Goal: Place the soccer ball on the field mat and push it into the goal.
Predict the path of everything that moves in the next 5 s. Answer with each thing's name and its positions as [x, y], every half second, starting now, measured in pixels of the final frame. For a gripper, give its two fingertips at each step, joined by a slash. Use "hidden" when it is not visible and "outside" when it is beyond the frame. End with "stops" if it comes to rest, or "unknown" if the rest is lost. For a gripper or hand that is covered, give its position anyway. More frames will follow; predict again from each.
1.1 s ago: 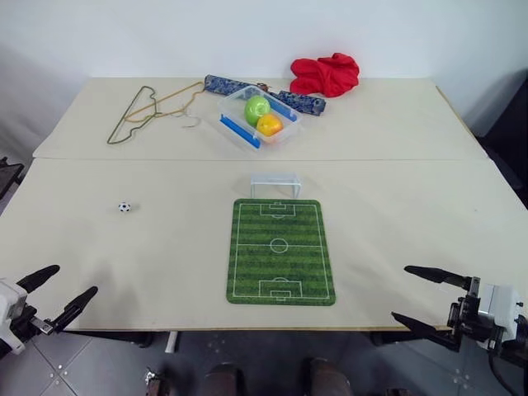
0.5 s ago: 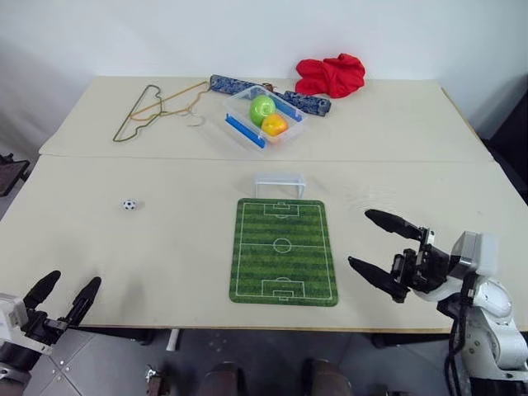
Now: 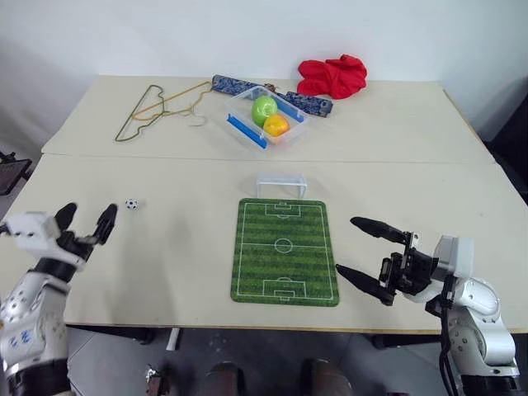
small soccer ball: [131, 204] [129, 204] [136, 200] [179, 203] [273, 274] [290, 285] [292, 280] [290, 278] [290, 278] [290, 276] [292, 260]
left gripper: [74, 205]/[114, 205] [114, 198]/[139, 200] [134, 197]/[146, 200] [180, 197]/[189, 209] [278, 267]/[278, 283] [296, 278]/[296, 294] [298, 269]/[300, 304] [277, 273]/[279, 303] [248, 291]/[247, 311] [290, 299]/[291, 306] [294, 267]/[297, 273]
right gripper: [351, 219]/[336, 266] [347, 219]/[331, 264] [347, 220]/[330, 265] [359, 241]/[347, 291] [394, 273]/[383, 325] [398, 291]/[385, 343] [389, 285]/[378, 337] [384, 275]/[370, 325] [385, 269]/[373, 320] [390, 278]/[383, 331] [400, 275]/[385, 324]

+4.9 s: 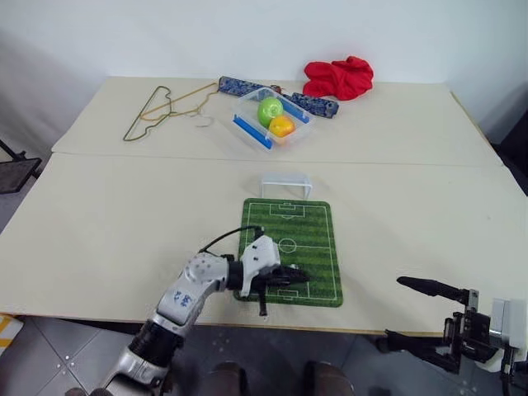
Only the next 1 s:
small soccer ball: [293, 269] [289, 225] [286, 185]
left gripper: [307, 273]/[309, 279] [244, 244]/[247, 250] [182, 228]/[186, 232]
right gripper: [397, 280]/[385, 331] [410, 255]/[386, 295] [422, 234]/[388, 264]

